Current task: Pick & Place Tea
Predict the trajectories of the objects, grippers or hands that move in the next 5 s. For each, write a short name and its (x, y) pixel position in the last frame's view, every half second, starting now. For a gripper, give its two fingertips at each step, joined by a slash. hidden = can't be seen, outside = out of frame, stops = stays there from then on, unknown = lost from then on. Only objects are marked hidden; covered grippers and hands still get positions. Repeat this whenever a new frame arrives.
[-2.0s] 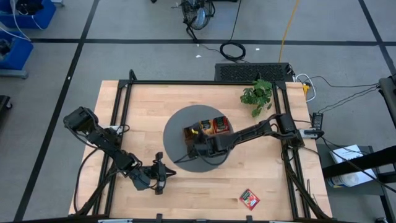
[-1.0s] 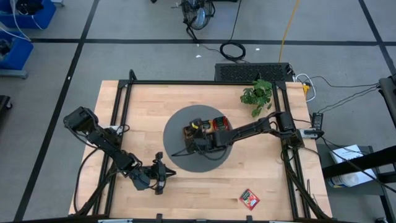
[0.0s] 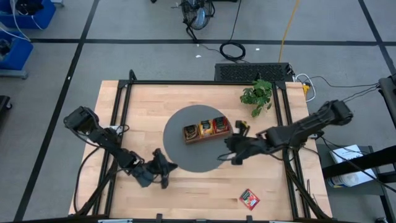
wooden tea box: (207, 130) (207, 130) (207, 130) (207, 129) (208, 129) (207, 132) (207, 134) (207, 137) (207, 140) stops
robot's left gripper: (179, 167)/(179, 167) (184, 148)/(185, 148) (184, 139)/(184, 140) (184, 138)/(185, 139) (184, 136)/(185, 136) (183, 134)/(183, 134) (183, 138)/(183, 138) (182, 147)/(183, 147) (182, 156)/(183, 156) (183, 146)/(184, 147) (183, 143)/(184, 144)
robot's right gripper: (223, 140)/(223, 139) (236, 129)/(236, 128) (241, 121)/(241, 121) (234, 122)/(234, 122) (230, 126)/(230, 126) (227, 134)/(227, 134) (228, 133)/(228, 133) (230, 137)/(230, 137) (232, 138)/(232, 138) (228, 143)/(228, 143) (227, 141)/(227, 141)

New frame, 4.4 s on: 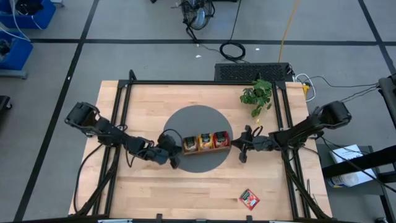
robot's left gripper: (183, 148)/(184, 149) (183, 143)/(184, 144) (180, 142)/(181, 143) (179, 158)/(179, 158) (183, 155)/(183, 155) (184, 149)/(184, 150) (187, 159)/(188, 160) (202, 184)/(202, 185) (219, 198)/(219, 199) stops
robot's right gripper: (228, 142)/(228, 142) (227, 142)/(227, 142) (229, 139)/(229, 139) (230, 143)/(230, 143) (230, 152)/(230, 152) (229, 149)/(229, 149) (227, 153)/(227, 153) (235, 178)/(235, 178) (258, 213)/(258, 213) (252, 209)/(252, 209) (243, 206)/(243, 206)

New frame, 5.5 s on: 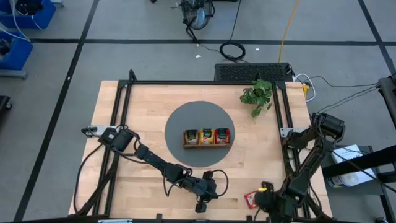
red tea packet: (253, 199) (254, 199) (239, 192) (232, 187) (230, 185) (229, 183) (225, 180) (224, 180) (224, 180) (228, 178) (229, 178)
robot's left gripper: (219, 198)/(219, 199) (219, 196)/(219, 197) (219, 196)/(219, 197) (220, 190)/(220, 191) (221, 179)/(221, 180) (221, 183)/(221, 184) (220, 189)/(220, 190) (220, 190)/(220, 191) (223, 186)/(223, 187) stops
robot's right gripper: (259, 212)/(259, 212) (259, 195)/(259, 195) (239, 185)/(239, 185) (230, 186)/(230, 186) (238, 201)/(238, 201) (236, 187)/(236, 187) (235, 184)/(235, 184) (235, 174)/(235, 174) (232, 179)/(232, 179) (231, 183)/(232, 182) (240, 176)/(241, 173)

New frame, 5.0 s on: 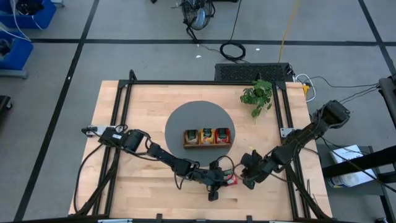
red tea packet: (229, 178) (229, 178) (230, 178) (230, 179) (229, 180) (226, 182) (225, 183) (224, 182) (223, 180) stops
robot's left gripper: (222, 185)/(222, 186) (222, 185)/(222, 186) (222, 185)/(222, 186) (223, 186)/(223, 187) (219, 191)/(219, 192) (225, 183)/(225, 184) (221, 182)/(221, 186) (224, 174)/(224, 187) (224, 180)/(224, 180) (222, 178)/(222, 178) (222, 176)/(222, 176)
robot's right gripper: (240, 176)/(241, 173) (237, 174)/(238, 171) (232, 176)/(235, 172) (232, 177)/(232, 177) (233, 178)/(233, 178) (231, 184)/(231, 184) (231, 183)/(231, 183) (228, 179)/(228, 179) (226, 177)/(226, 177) (227, 181)/(226, 174) (224, 179)/(223, 173)

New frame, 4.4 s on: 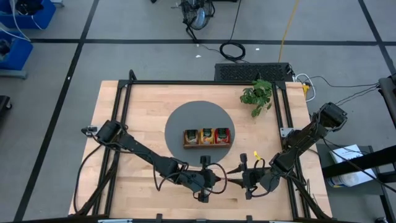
robot's left gripper: (222, 179)/(222, 179) (222, 176)/(222, 176) (222, 175)/(222, 176) (221, 177)/(221, 181) (204, 188)/(203, 192) (201, 198)/(201, 198) (200, 195)/(200, 196) (202, 194)/(202, 194) (200, 193)/(200, 194) (201, 191)/(201, 192) (203, 185)/(203, 186)
robot's right gripper: (227, 180)/(226, 175) (224, 180)/(223, 173) (223, 176)/(223, 176) (224, 175)/(223, 175) (223, 154)/(223, 154) (221, 137)/(221, 137) (221, 137)/(221, 137) (224, 135)/(224, 135) (222, 135)/(222, 135) (227, 132)/(227, 132) (222, 134)/(222, 134)

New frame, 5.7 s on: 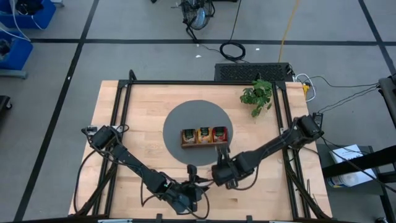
red tea packet: hidden hidden hidden hidden hidden hidden hidden hidden (204, 174) (207, 177) (214, 179)
robot's left gripper: (210, 181)/(210, 188) (211, 181)/(211, 190) (208, 175)/(209, 185) (209, 174)/(209, 184) (209, 175)/(209, 181) (207, 173)/(207, 182) (206, 176)/(206, 177) (205, 179)/(205, 179) (204, 177)/(204, 177) (206, 175)/(206, 175) (215, 180)/(215, 180)
robot's right gripper: (221, 165)/(221, 165) (215, 176)/(215, 176) (214, 174)/(214, 174) (213, 175)/(213, 175) (213, 178)/(213, 178) (212, 180)/(212, 180) (211, 181)/(211, 181) (212, 183)/(212, 181) (218, 187)/(217, 179) (225, 185)/(224, 178) (225, 185)/(223, 178)

